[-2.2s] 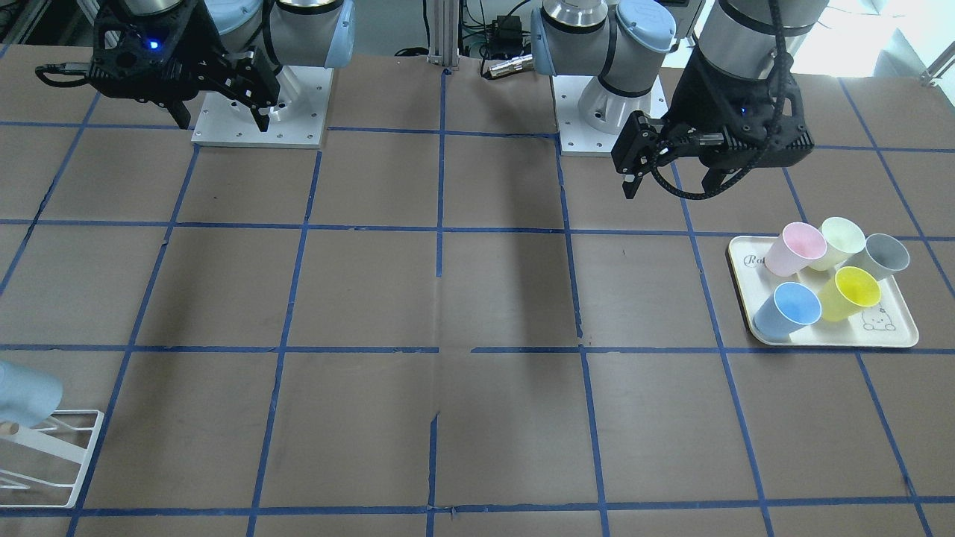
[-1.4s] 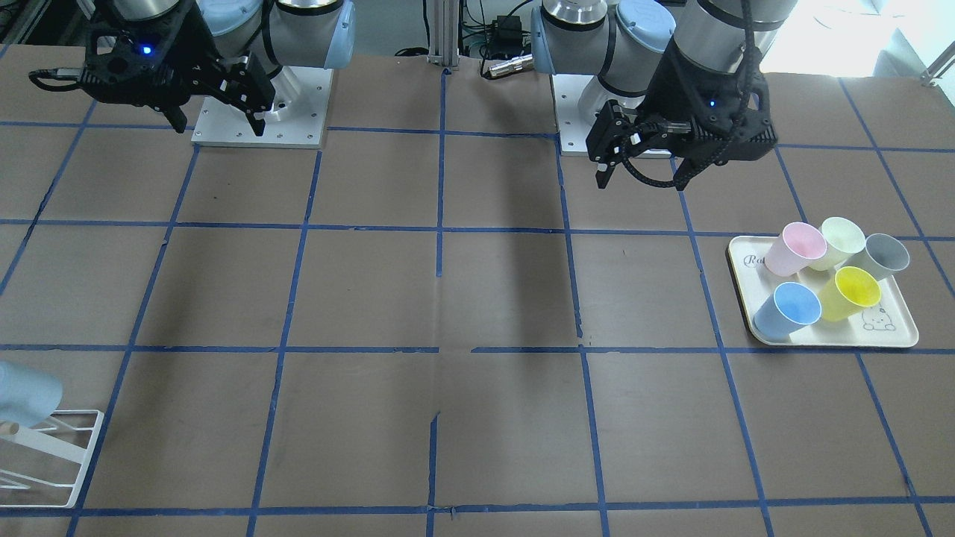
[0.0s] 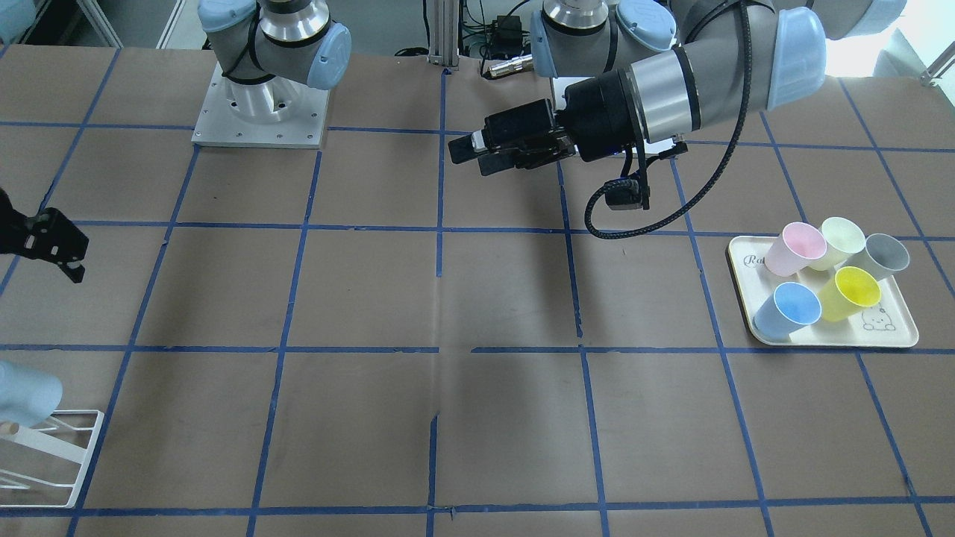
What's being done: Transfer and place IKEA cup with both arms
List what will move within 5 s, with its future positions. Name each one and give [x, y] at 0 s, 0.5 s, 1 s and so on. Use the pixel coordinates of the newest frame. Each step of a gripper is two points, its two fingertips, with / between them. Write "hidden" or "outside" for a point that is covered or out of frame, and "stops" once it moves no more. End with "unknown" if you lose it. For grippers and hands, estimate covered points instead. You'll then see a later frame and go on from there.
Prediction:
pale blue plastic cup: [22, 394] [22, 394] [22, 394] [22, 394] [22, 394] [23, 394] [28, 394] [27, 392] [19, 372] [9, 332] [55, 285]
robot's left gripper: [479, 164]/[455, 154] [479, 163]/[460, 156] [472, 147]/[456, 126] [454, 113]/[449, 59] [449, 118]/[458, 51] [452, 140]/[466, 82] [449, 169]/[468, 120] [440, 177]/[450, 124] [436, 166]/[443, 114] [434, 164]/[442, 113] [435, 151]/[441, 99]
robot's right gripper: [79, 270]/outside [50, 336]/outside [35, 359]/outside [31, 375]/outside [39, 379]/outside [42, 378]/outside [37, 378]/outside [33, 376]/outside [17, 363]/outside outside [44, 266]/outside

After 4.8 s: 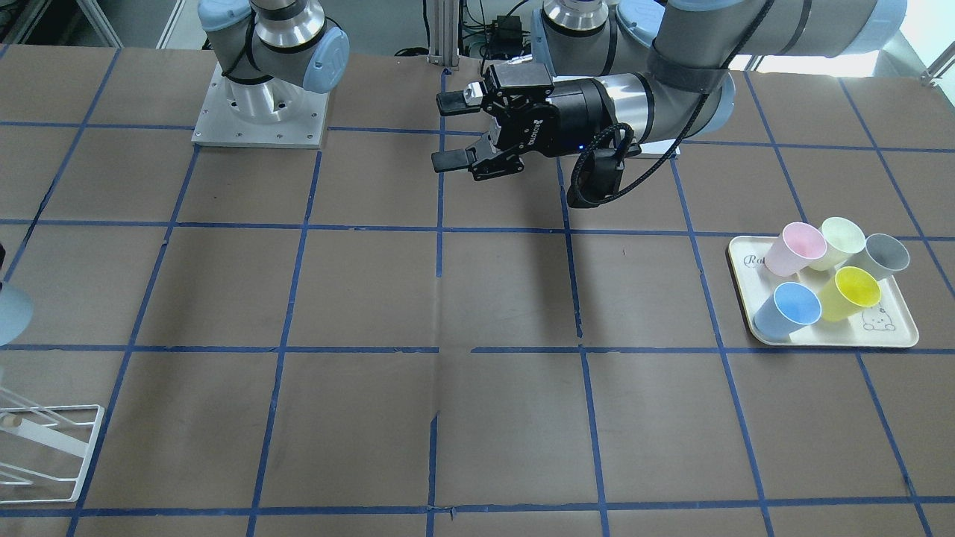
pale blue plastic cup: [3, 312] [112, 255] [169, 206] [202, 166] [272, 147] [326, 138] [359, 143] [382, 152] [396, 150] [410, 148] [420, 145]
robot's left gripper: [434, 161]/[442, 110] [438, 137]/[442, 81] [439, 132]/[442, 74] [439, 132]/[442, 71] [438, 135]/[442, 74] [436, 141]/[440, 80] [435, 144]/[438, 83] [434, 147]/[438, 85] [434, 147]/[438, 85] [431, 144]/[434, 87] [423, 127]/[424, 101]
robot's right gripper: outside [123, 227]/[82, 248] [167, 163]/[165, 192] [164, 143]/[189, 167] [242, 135]/[263, 152] [298, 127]/[313, 141] [326, 143]/[337, 152] [355, 151]/[364, 156] [379, 150]/[385, 154] [396, 147]/[401, 150] [398, 147]/[402, 149]

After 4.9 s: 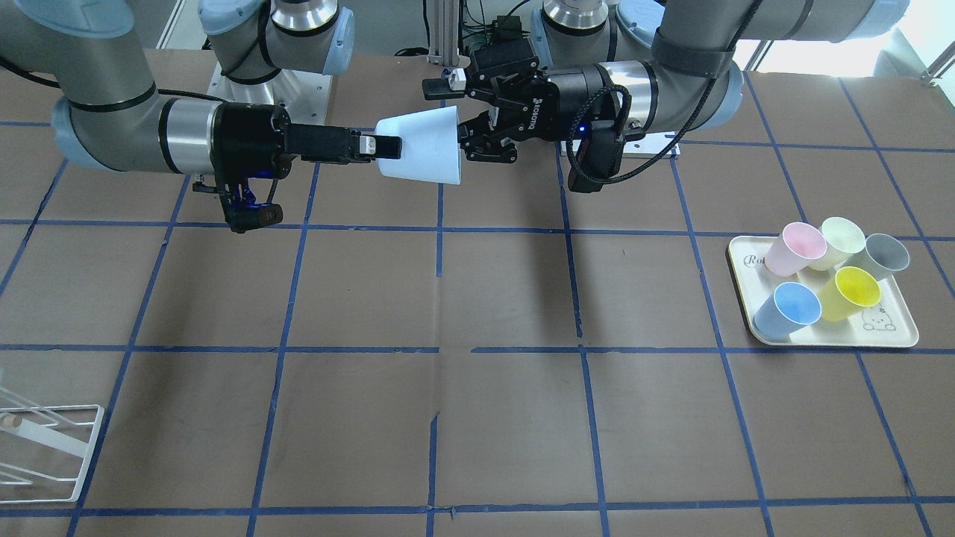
pale blue plastic cup: [421, 146] [415, 141] [413, 136] [415, 134] [425, 133] [512, 149] [602, 168] [710, 199] [818, 230] [923, 261] [931, 285]
robot's left gripper: [425, 133]/[426, 96] [422, 120]/[422, 104] [422, 111]/[422, 104] [423, 106]/[423, 105] [438, 105]/[438, 103] [525, 109]/[526, 107] [602, 145]/[602, 143] [689, 198]/[688, 197] [815, 227]/[814, 226] [923, 242]/[922, 242] [934, 270]/[932, 269]
robot's right gripper: [398, 147]/[402, 150] [396, 148]/[401, 149] [383, 149]/[392, 147] [335, 159]/[354, 151] [266, 169]/[283, 168] [253, 160]/[232, 160] [202, 124]/[155, 115] [200, 130]/[136, 112] [243, 150]/[177, 134] [265, 134]/[199, 123] [266, 128]/[199, 120]

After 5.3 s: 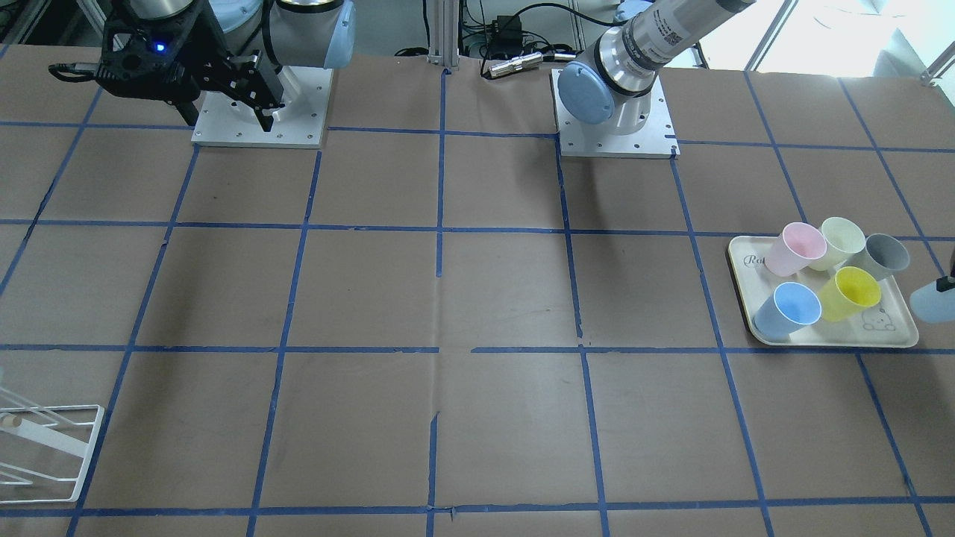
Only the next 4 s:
pale blue plastic cup: [937, 301] [922, 300] [907, 298] [892, 297] stops
robot's left gripper: [920, 276]/[918, 275] [889, 278]/[888, 277] [883, 278]/[878, 276] [916, 280]/[882, 264] [892, 287]/[849, 268] [737, 276]/[684, 257] [663, 192]/[606, 184] [691, 181]/[622, 183] [699, 181]/[628, 184]

